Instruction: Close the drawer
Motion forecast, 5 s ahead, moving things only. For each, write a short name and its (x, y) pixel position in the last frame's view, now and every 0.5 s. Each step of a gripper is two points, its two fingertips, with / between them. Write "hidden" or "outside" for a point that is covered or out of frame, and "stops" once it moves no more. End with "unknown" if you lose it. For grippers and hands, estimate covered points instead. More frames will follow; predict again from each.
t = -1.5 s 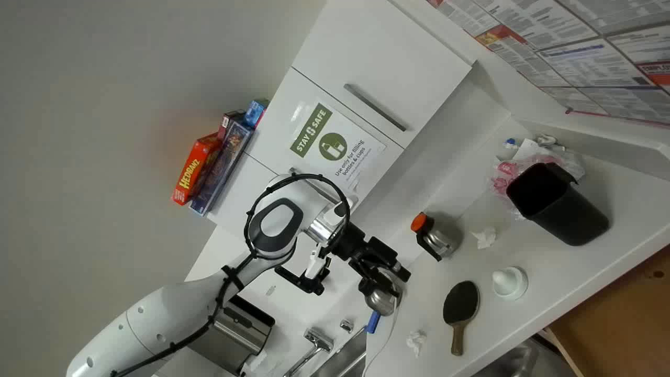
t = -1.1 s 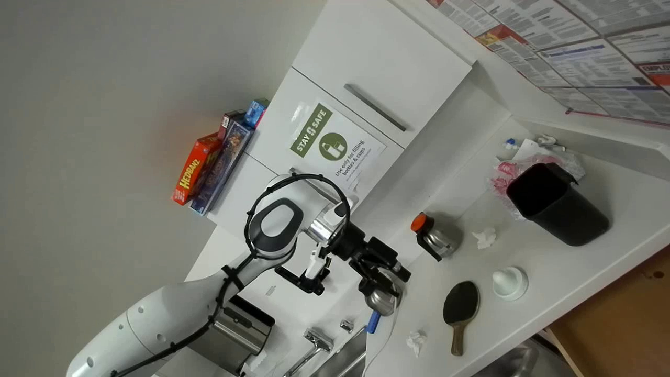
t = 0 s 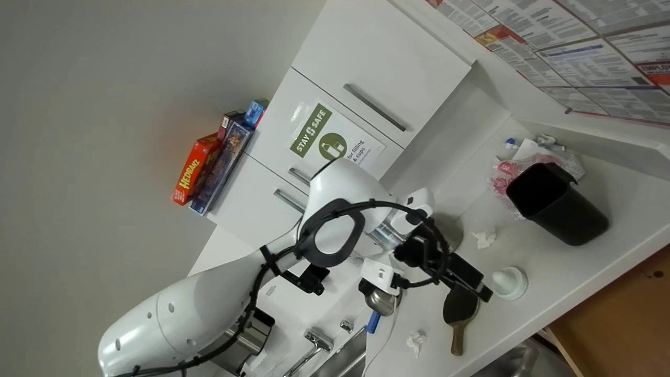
gripper: (487, 294)/(455, 285) (558, 336)/(515, 313) (591, 368)/(542, 337) outside/(554, 346) outside outside outside outside outside outside (644, 341)/(644, 340)

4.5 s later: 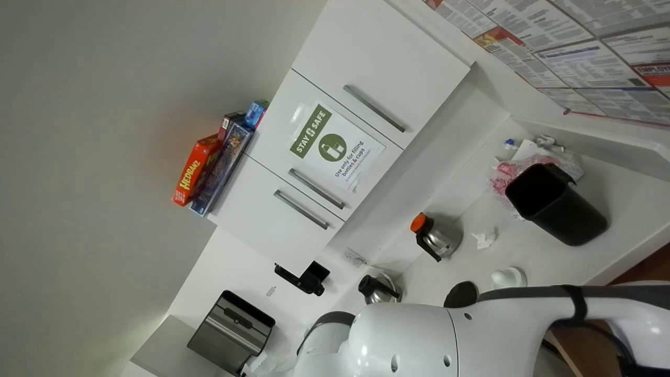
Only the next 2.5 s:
wooden drawer with white front: (631, 335) (626, 329) (617, 320) (612, 316) stops
gripper: outside (648, 344)/(647, 344) (611, 308)/(611, 308) (609, 302)/(609, 301) (592, 312)/(592, 311) (542, 327)/(541, 327)

